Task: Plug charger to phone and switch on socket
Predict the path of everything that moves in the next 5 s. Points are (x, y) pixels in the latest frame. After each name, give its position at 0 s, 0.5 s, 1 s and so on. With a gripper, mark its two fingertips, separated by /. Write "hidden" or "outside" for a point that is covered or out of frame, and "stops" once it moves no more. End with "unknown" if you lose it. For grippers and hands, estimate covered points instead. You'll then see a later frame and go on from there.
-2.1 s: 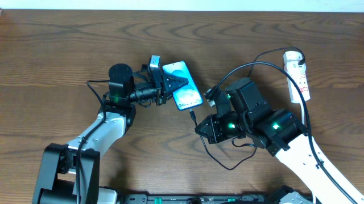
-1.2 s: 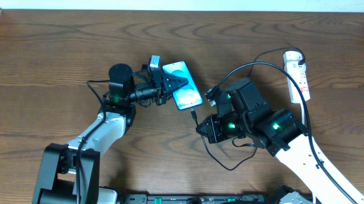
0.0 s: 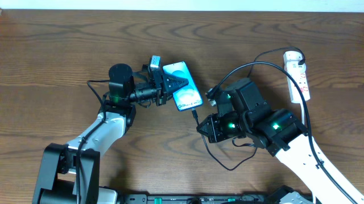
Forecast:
smartphone with blue screen: (183, 86) (183, 86) (182, 86) (183, 86) (182, 86) (182, 84) (181, 82) (187, 75) (190, 76) (188, 70) (183, 66)
black charging cable: (242, 113) (242, 113) (242, 113) (242, 113) (242, 113) (242, 112) (241, 112) (238, 109) (241, 110) (243, 108) (243, 105)
robot's left gripper: (187, 82)/(187, 81) (187, 82)/(187, 81) (187, 82)/(187, 81) (187, 82)/(187, 81) (187, 82)/(187, 81) (187, 80)/(187, 79) (187, 79)/(187, 78) (195, 81)/(195, 81) (200, 90)/(200, 90) (194, 72)/(195, 72) (194, 72)/(194, 72)
robot's right gripper: (198, 129)/(198, 129) (197, 130)/(197, 130) (196, 128)/(196, 128) (196, 129)/(196, 129) (195, 127)/(195, 127) (196, 121)/(196, 121) (193, 116)/(193, 116) (187, 112)/(187, 112) (211, 106)/(216, 104) (202, 116)/(214, 112) (198, 101)/(198, 101)

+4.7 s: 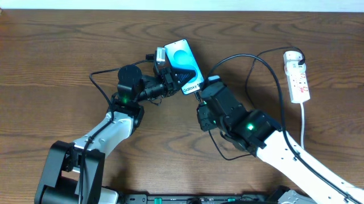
smartphone with blue screen: (185, 67) (181, 65) (188, 70) (199, 56) (210, 74) (211, 92) (209, 97) (211, 97) (212, 94) stops
black charging cable: (243, 106) (243, 104) (242, 107) (246, 103) (250, 110) (251, 117) stops
robot's left gripper: (194, 72)/(195, 72) (192, 71)/(193, 70) (197, 77)/(197, 76) (209, 63)/(210, 64) (223, 85)/(224, 86) (215, 102)/(215, 102) (211, 104)/(215, 104) (207, 102)/(216, 103) (199, 95)/(211, 97) (140, 84)/(159, 83) (88, 119)/(120, 122)
robot's right gripper: (200, 107)/(207, 105) (196, 99)/(196, 99) (197, 105)/(219, 99) (287, 117)/(320, 114) (294, 121)/(329, 122) (270, 109)/(306, 111) (245, 98)/(282, 99) (245, 97)/(281, 98) (245, 97)/(281, 99) (239, 99)/(275, 100) (209, 96)/(241, 93)

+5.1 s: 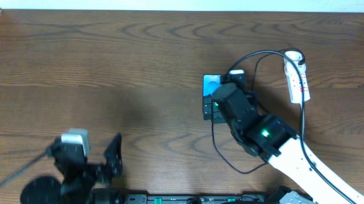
robot's left gripper: (87, 132)/(119, 135) (92, 162)/(123, 164) (89, 171)/(121, 175) (89, 174)/(122, 178) stops
robot's right gripper: (206, 98)/(237, 95) (213, 100)/(213, 100) (265, 104)/(265, 104) (319, 80)/(319, 80) (311, 76)/(311, 76) (308, 70)/(308, 70) (307, 72)/(307, 72) (304, 73)/(304, 73) (304, 73)/(304, 73) (301, 76)/(301, 76) (326, 74)/(326, 74)

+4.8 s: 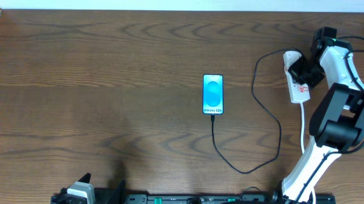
robot's left gripper: (92, 174)/(123, 181) (92, 174)/(123, 181) (92, 174)/(123, 181) (91, 174)/(123, 180) (89, 174)/(121, 179) (87, 175)/(120, 177) (83, 166)/(117, 169) (86, 142)/(119, 144) (95, 116)/(124, 118) (101, 116)/(127, 117) (103, 115)/(128, 117)
robot's right gripper: (296, 82)/(296, 82) outside (363, 27)/outside (336, 24)/(339, 27) (327, 25)/(330, 28) (344, 35)/(347, 38) (346, 38)/(350, 40) stops

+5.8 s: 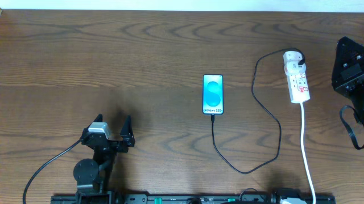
robot's right gripper: (345, 40)/(349, 43) (345, 40)/(349, 43) (343, 39)/(348, 44) (320, 47)/(338, 72) (310, 71)/(331, 97) (290, 71)/(328, 78) (277, 93)/(310, 96) (275, 103)/(306, 104) (280, 108)/(310, 112) (270, 115)/(301, 117) (275, 115)/(308, 118)

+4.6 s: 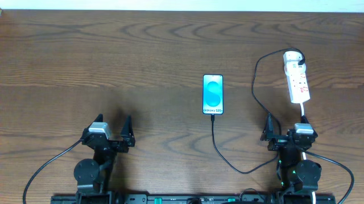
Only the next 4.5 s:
robot's left gripper: (103, 115)/(129, 117) (103, 115)/(129, 117) (103, 115)/(129, 117) (103, 115)/(129, 117) (103, 115)/(129, 117) (101, 116)/(127, 116) (94, 116)/(122, 116) stops
robot's right gripper: (270, 115)/(301, 117) (275, 115)/(308, 118) stops

